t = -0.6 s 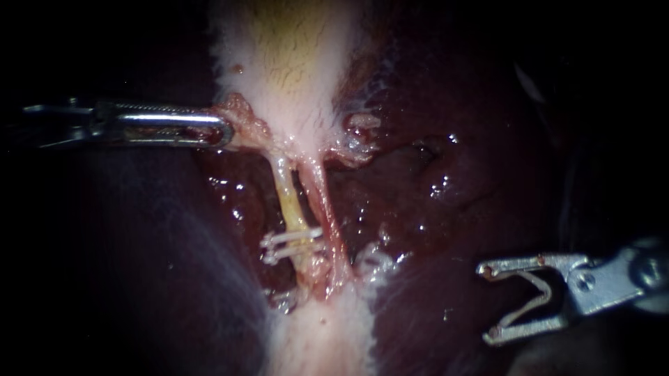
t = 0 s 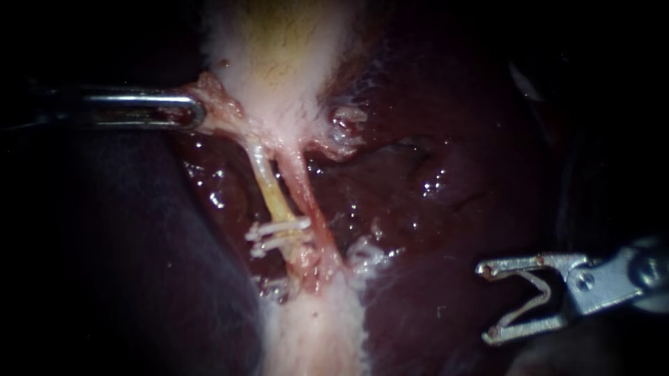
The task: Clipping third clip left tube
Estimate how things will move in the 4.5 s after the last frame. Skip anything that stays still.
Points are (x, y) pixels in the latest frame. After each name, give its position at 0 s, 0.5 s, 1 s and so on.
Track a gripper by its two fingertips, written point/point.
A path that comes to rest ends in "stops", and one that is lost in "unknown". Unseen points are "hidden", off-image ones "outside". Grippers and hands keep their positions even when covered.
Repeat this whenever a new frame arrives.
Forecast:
white surgical clip: (525, 298) (447, 275) (369, 253) (328, 213) (304, 194) (284, 186) (267, 183) (258, 182) (254, 182) (250, 181)
right gripper: (478, 269)/(484, 337) (402, 249)/(407, 316) (327, 228)/(331, 295) (291, 191)/(286, 254) (272, 170)/(259, 232) (262, 162)/(244, 220) (245, 163)/(227, 216) (231, 167)/(216, 214) (222, 169)/(211, 211) (213, 172)/(207, 208)

